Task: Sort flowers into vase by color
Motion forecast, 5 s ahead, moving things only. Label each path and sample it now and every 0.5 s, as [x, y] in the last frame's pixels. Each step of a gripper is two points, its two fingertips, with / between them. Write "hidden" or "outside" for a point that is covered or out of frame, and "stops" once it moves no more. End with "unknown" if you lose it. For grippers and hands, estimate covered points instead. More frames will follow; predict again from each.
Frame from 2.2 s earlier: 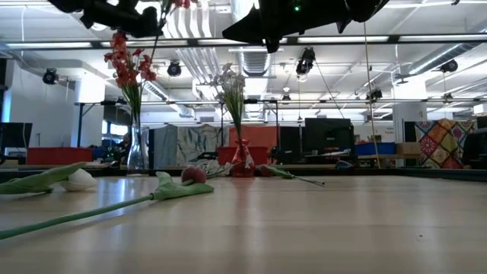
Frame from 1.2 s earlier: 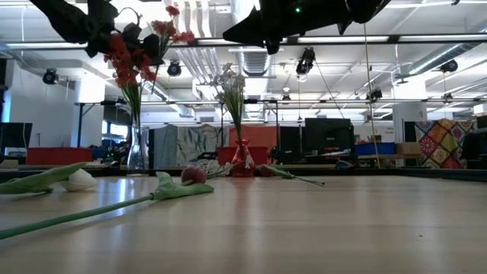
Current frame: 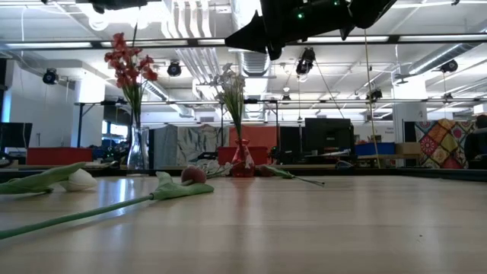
red flower bunch: [143, 3] [151, 18] [164, 27] [174, 18] [171, 22] [159, 36] [148, 50] [151, 55] [155, 60] [159, 65] [159, 71]
robot's left gripper: [146, 5]/[146, 5] [135, 40]/[135, 40] [155, 48]/[155, 48] [176, 39]/[176, 39] [152, 46]/[152, 46] [126, 72]/[126, 72] [142, 71]/[142, 71] [151, 70]/[151, 70] [152, 79]/[152, 79] [157, 88]/[157, 88] [152, 93]/[153, 93]

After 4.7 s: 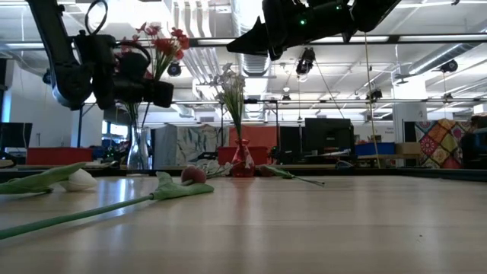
red flower bunch: [161, 67] [158, 73] [159, 74] [153, 76] [155, 77] [152, 87] [151, 92] [147, 94] [142, 94] [146, 94] [151, 96]
robot's left gripper: [157, 91]/[157, 91] [150, 94]/[156, 95] [150, 95]/[157, 96] [154, 96]/[155, 96] [149, 97]/[157, 97] [150, 99]/[156, 99] [150, 97]/[159, 98] [144, 91]/[155, 93] [138, 85]/[149, 87] [144, 88]/[154, 91] [132, 92]/[142, 95]
robot's right gripper: [228, 49]/[228, 49] [228, 49]/[228, 49] [228, 49]/[228, 49] [228, 50]/[228, 50] [228, 50]/[228, 50] [228, 51]/[228, 51] [228, 51]/[228, 51] [228, 51]/[228, 51] [228, 51]/[228, 51] [229, 54]/[229, 54] [230, 59]/[230, 59]

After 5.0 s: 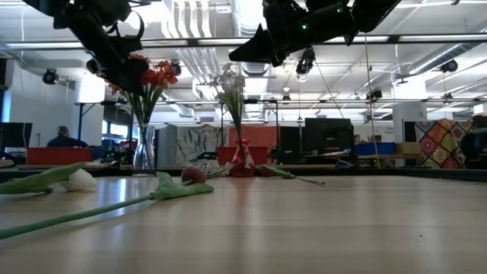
white flower bunch: [210, 170] [210, 170] [210, 170] [210, 170] [210, 170] [210, 170] [208, 170] [207, 170] [212, 173] [209, 159] [219, 107]
robot's left gripper: [132, 92]/[142, 95] [127, 91]/[136, 91] [139, 101]/[146, 98] [143, 105]/[147, 102] [140, 105]/[143, 103] [139, 107]/[142, 105] [139, 111]/[141, 109] stops
robot's right gripper: [230, 59]/[230, 59] [231, 61]/[231, 61] [226, 72]/[226, 72] [201, 118]/[209, 121] [202, 162]/[217, 166] [197, 181]/[210, 182] [223, 178]/[224, 178] [236, 167]/[238, 166] [220, 172]/[229, 171] [226, 179]/[226, 179] [230, 120]/[230, 120]

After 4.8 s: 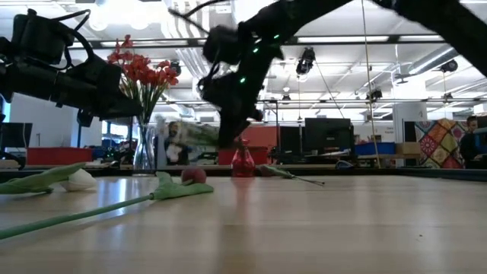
white flower bunch: [205, 137] [240, 61] [256, 47] [245, 68] [240, 82] [239, 88] [238, 98] [240, 100] [242, 102] stops
robot's right gripper: [224, 147]/[224, 147] [245, 78]/[245, 78] [257, 61]/[257, 61] [240, 76]/[240, 76] [238, 92]/[238, 92] [236, 97]/[239, 98] [236, 106]/[241, 108] [239, 106]/[247, 110] [245, 104]/[254, 108] [257, 100]/[266, 104] [285, 88]/[293, 93]

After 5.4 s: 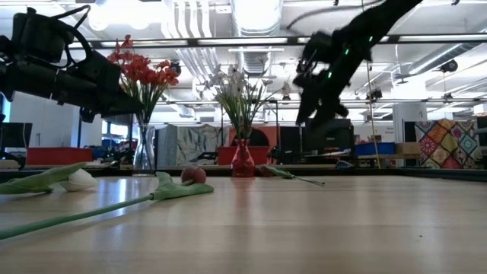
red tulip with thin stem: [283, 174] [283, 174] [291, 165] [286, 115] [246, 58] [199, 22] [194, 38] [190, 52] [190, 61] [189, 53] [183, 33]
robot's left gripper: [141, 109]/[144, 107] [141, 111]/[143, 109] [141, 111]/[143, 109] [141, 111]/[143, 109] [142, 104]/[144, 101] [142, 97]/[144, 94] stops
robot's right gripper: [298, 126]/[308, 131] [284, 173]/[295, 176] [288, 174]/[290, 175] [296, 122]/[296, 122] [236, 26]/[236, 26] [195, 4]/[196, 4] [193, 24]/[193, 24] [192, 42]/[192, 42] [192, 52]/[192, 53] [190, 51]/[190, 51] [181, 32]/[181, 33]

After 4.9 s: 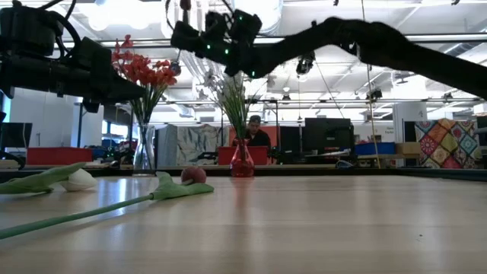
red tulip with thin stem: [182, 38] [187, 11] [189, 10] [189, 8] [183, 14] [180, 16] [180, 15] [178, 24] [176, 34] stops
robot's left gripper: [142, 94]/[144, 91] [140, 92]/[142, 90] [138, 83]/[139, 83] [142, 88]/[142, 88] [143, 87]/[143, 87] [154, 91]/[154, 91] [149, 89]/[149, 89] [139, 87]/[139, 87] [148, 62]/[148, 62] [160, 51]/[159, 45] [176, 42]/[174, 36]
robot's right gripper: [182, 36]/[183, 36] [183, 19]/[183, 19] [186, 3]/[186, 3] outside [176, 2]/[176, 2] [174, 5]/[174, 5] [173, 4]/[173, 4] [167, 19]/[167, 19] [172, 31]/[172, 31] [173, 26]/[173, 26] [172, 25]/[172, 25]

